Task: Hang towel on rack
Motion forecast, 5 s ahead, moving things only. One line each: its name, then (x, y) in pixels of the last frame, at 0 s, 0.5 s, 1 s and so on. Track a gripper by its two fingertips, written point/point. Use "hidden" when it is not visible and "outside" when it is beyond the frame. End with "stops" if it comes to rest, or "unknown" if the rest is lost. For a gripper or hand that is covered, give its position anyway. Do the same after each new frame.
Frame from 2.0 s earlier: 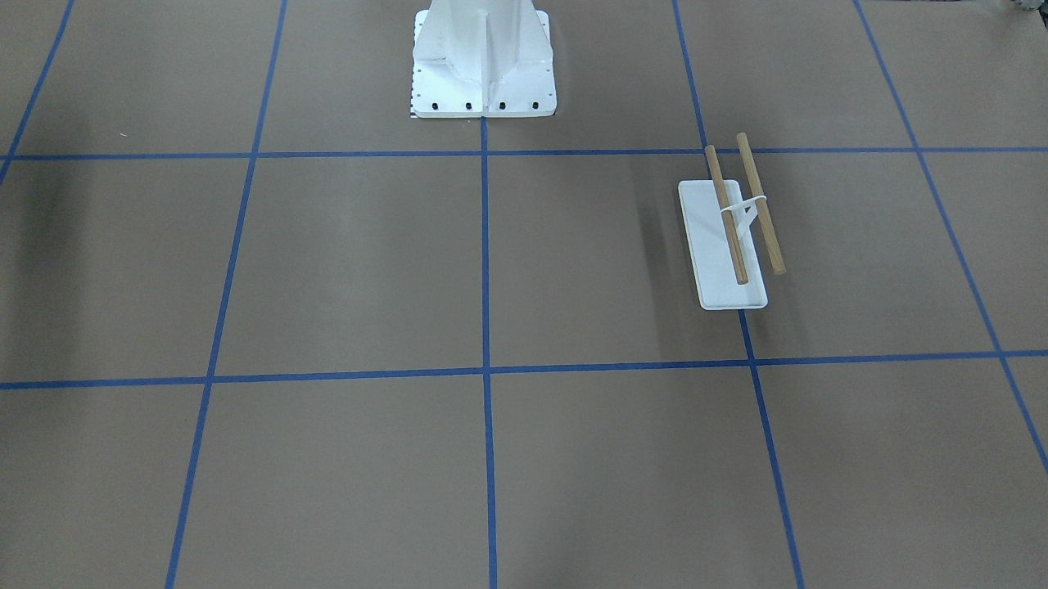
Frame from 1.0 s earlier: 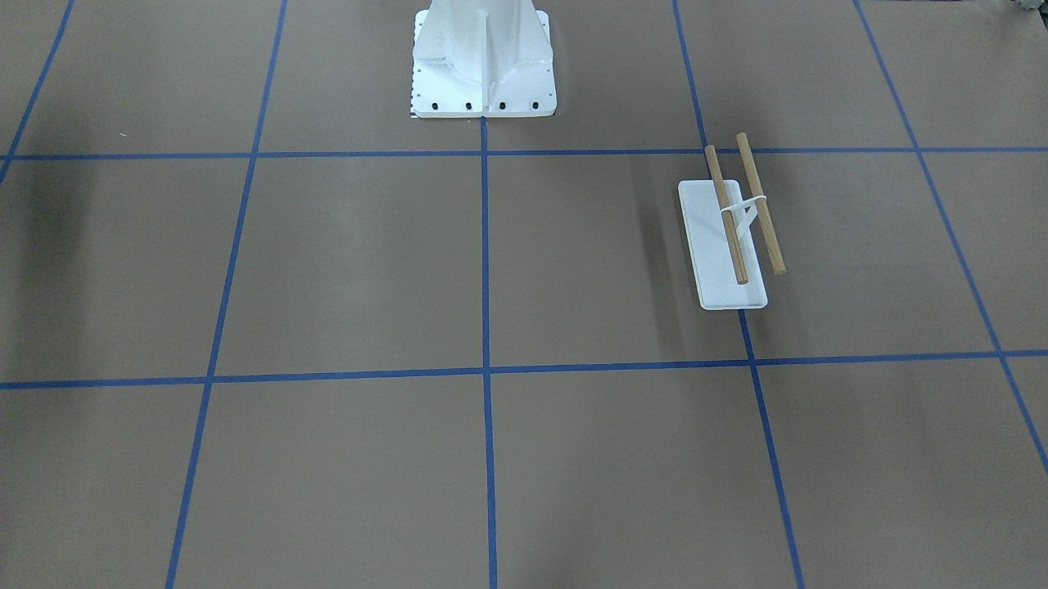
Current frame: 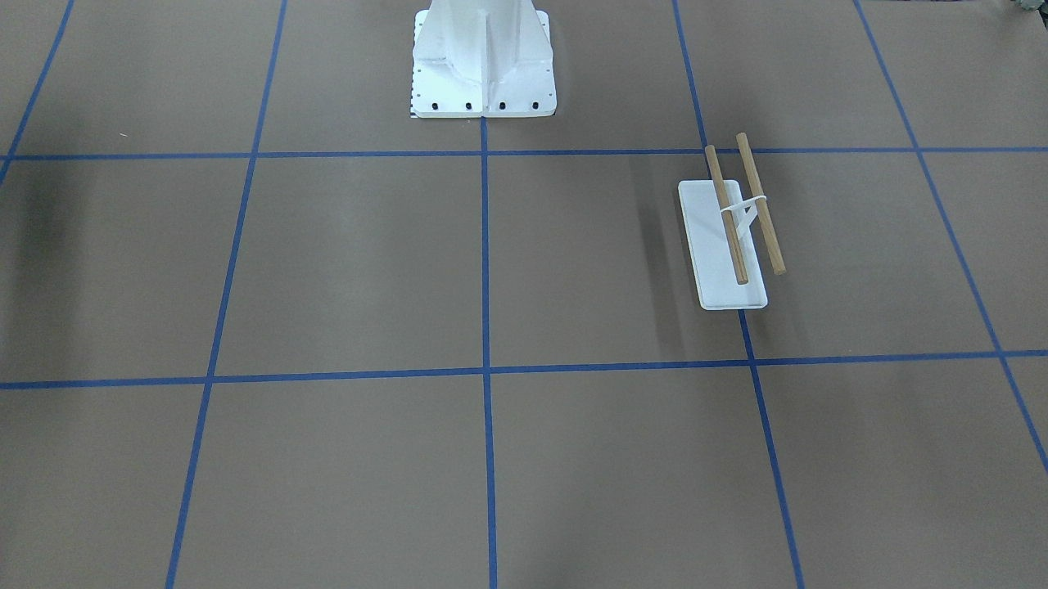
robot's left gripper: outside outside outside outside outside outside outside outside outside (1007, 244)/(969, 245) (888, 259)/(849, 265)
robot's right gripper: outside outside outside outside outside outside outside outside outside outside (171, 238)/(169, 238)

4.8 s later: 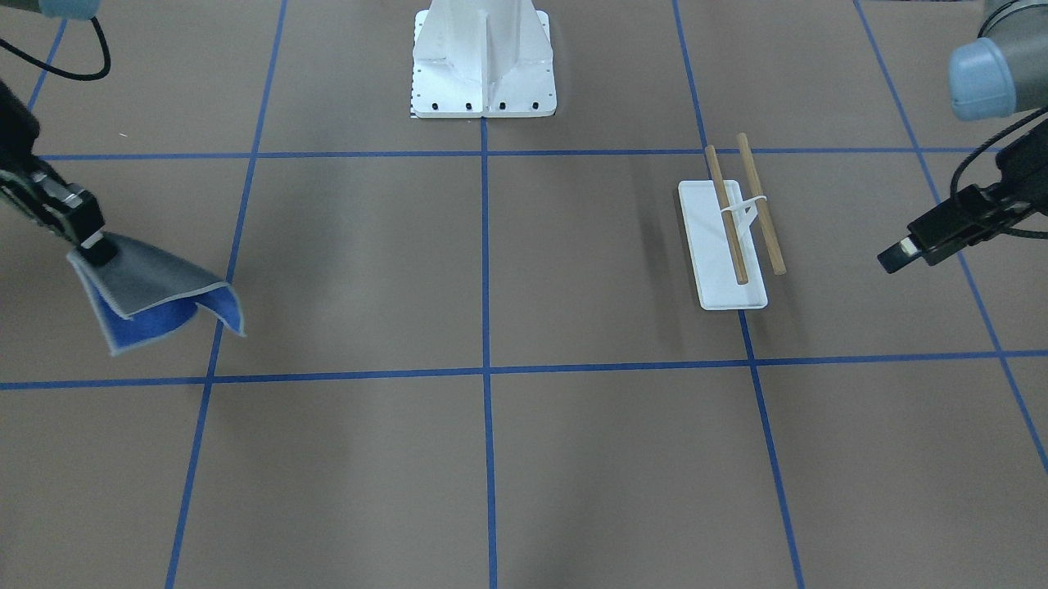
grey and blue towel: (152, 293) (246, 272) (339, 252) (403, 239) (417, 240) (431, 240) (441, 238) (447, 232) (448, 234) (477, 241) (512, 250)
robot's left gripper: (925, 259)/(887, 264) (805, 251)/(771, 269) (626, 232)/(611, 266) (564, 219)/(560, 258) (537, 206)/(534, 250) (511, 186)/(506, 228) (507, 187)/(503, 226) (503, 193)/(500, 223) (499, 206)/(499, 210) (499, 205)/(499, 205) (516, 205)/(516, 205)
robot's right gripper: (109, 258)/(108, 257) (258, 212)/(256, 212) (342, 197)/(341, 197) (398, 189)/(396, 190) (416, 194)/(414, 195) (422, 196)/(420, 197) (435, 187)/(433, 188) (443, 181)/(441, 181) (445, 180)/(443, 181) (452, 184)/(419, 197) (450, 171)/(379, 199)

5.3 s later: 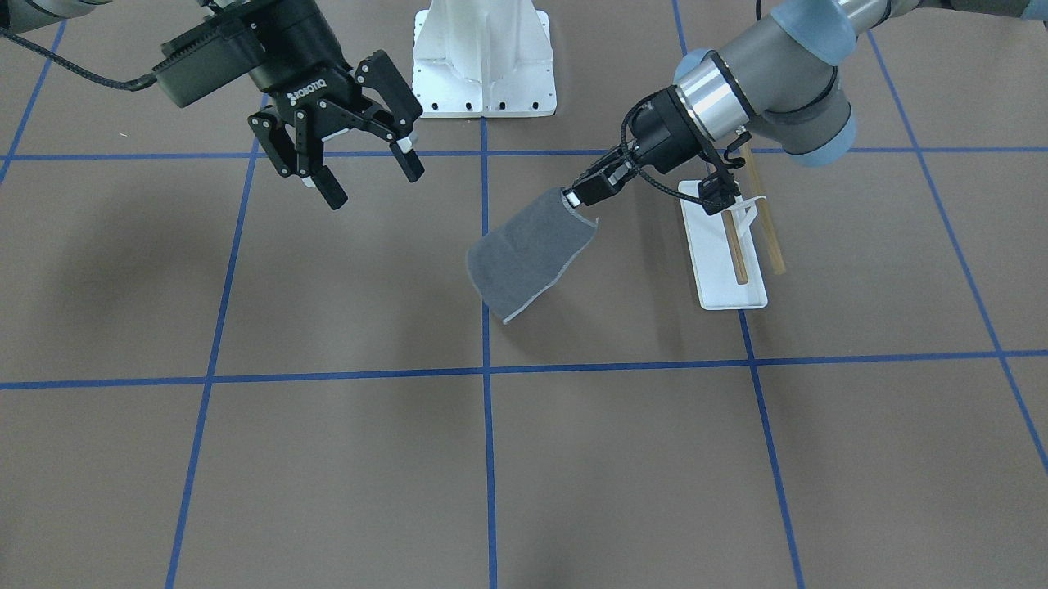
grey and blue towel: (530, 255) (669, 225) (752, 211) (782, 211) (763, 224) (737, 237) stops
robot's left gripper: (554, 209)/(554, 209) (697, 182)/(697, 182) (831, 177)/(831, 177) (862, 189)/(862, 189) (868, 193)/(870, 194) (921, 207)/(928, 207) (1028, 249)/(1006, 242) outside outside outside outside
robot's right gripper: (417, 179)/(346, 205) (355, 204)/(289, 220) (308, 228)/(241, 239) (277, 240)/(209, 248) (258, 245)/(191, 251) (180, 250)/(112, 253) (66, 237)/outside outside outside stops

